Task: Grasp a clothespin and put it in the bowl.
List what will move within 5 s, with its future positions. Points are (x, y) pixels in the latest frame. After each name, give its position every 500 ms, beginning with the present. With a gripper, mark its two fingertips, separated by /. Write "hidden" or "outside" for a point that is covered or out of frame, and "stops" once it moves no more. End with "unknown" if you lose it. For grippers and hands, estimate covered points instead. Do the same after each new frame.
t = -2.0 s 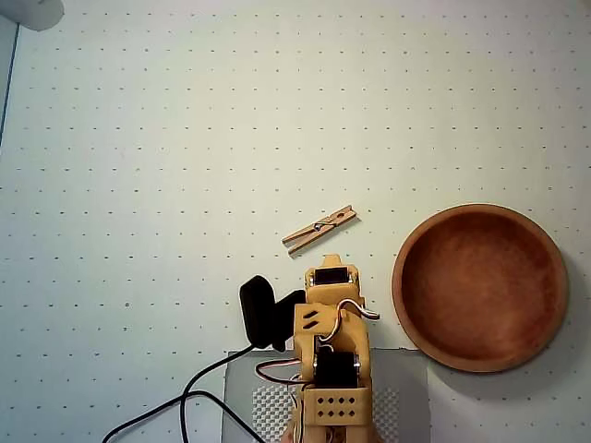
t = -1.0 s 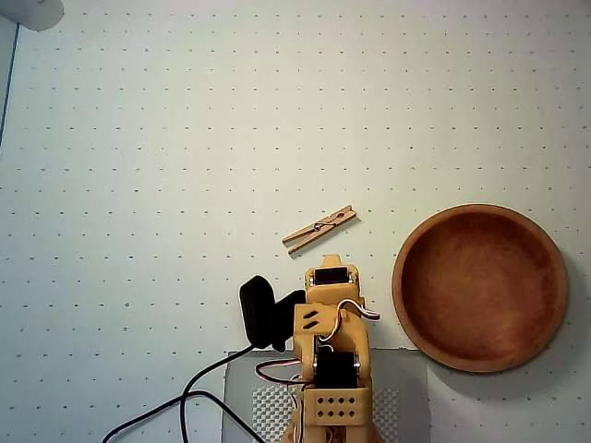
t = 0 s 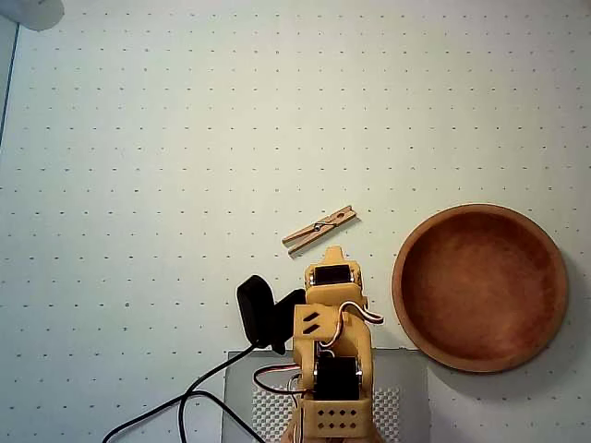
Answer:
gripper: (334, 243)/(334, 243) (334, 231)/(334, 230) (333, 188)/(332, 187) (333, 205)/(332, 204) (324, 243)/(323, 242) (318, 251)/(317, 250) (280, 260)/(279, 258) (267, 256)/(266, 255) (261, 238)/(260, 237) (263, 227)/(262, 226) (295, 206)/(294, 205)

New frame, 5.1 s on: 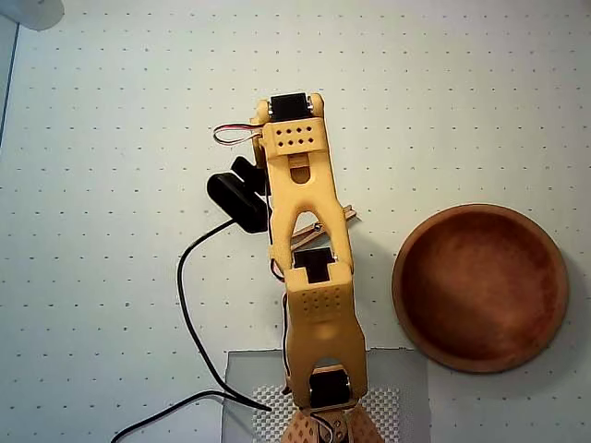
wooden clothespin: (319, 230) (319, 230) (319, 230) (319, 230) (319, 230) (320, 231) (323, 237) (325, 242) (310, 219) (311, 196) hidden
gripper: (302, 202)/(301, 201) (321, 206)/(312, 193) (321, 206)/(301, 174) (336, 212)/(318, 180) (341, 223)/(323, 192) (342, 245)/(325, 217) (341, 245)/(328, 225) (341, 248)/(336, 241) (312, 209)/(306, 200) (322, 185)/(316, 175) (423, 201)/(420, 190)

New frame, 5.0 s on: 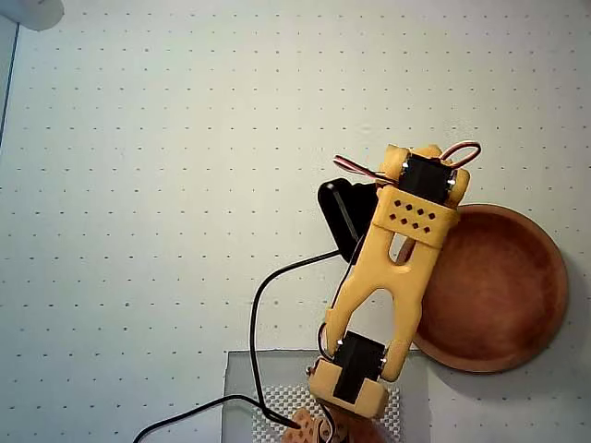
wooden clothespin: hidden hidden hidden hidden (440, 272) (444, 265) (451, 255) (457, 264) (464, 277) (462, 287) (462, 289)
gripper: (423, 201)/(420, 190) (475, 253)/(472, 241) (487, 277)/(484, 265) (469, 270)/(465, 259) (442, 278)/(438, 268) (456, 260)/(451, 250) (463, 248)/(458, 238) (460, 261)/(455, 251) (479, 277)/(475, 267) (477, 276)/(468, 253) (477, 258)/(461, 222)

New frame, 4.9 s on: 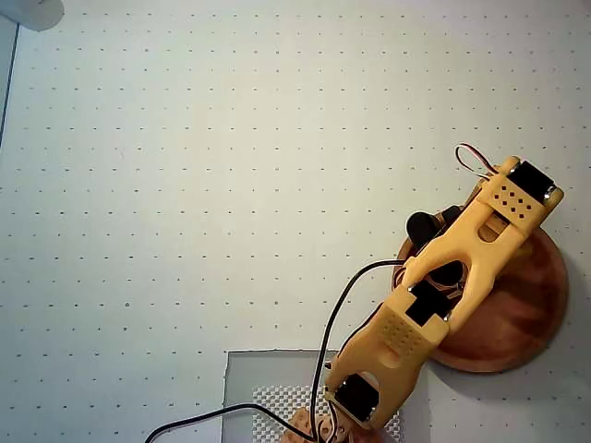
gripper: (476, 271)/(461, 235) (484, 221)/(469, 188) (385, 166)/(385, 165) (323, 132)/(323, 132) (324, 157)/(324, 157) (324, 214)/(324, 214) (324, 241)/(324, 241) (336, 240)/(336, 240) (331, 254)/(331, 254) (332, 254)/(332, 253) unknown

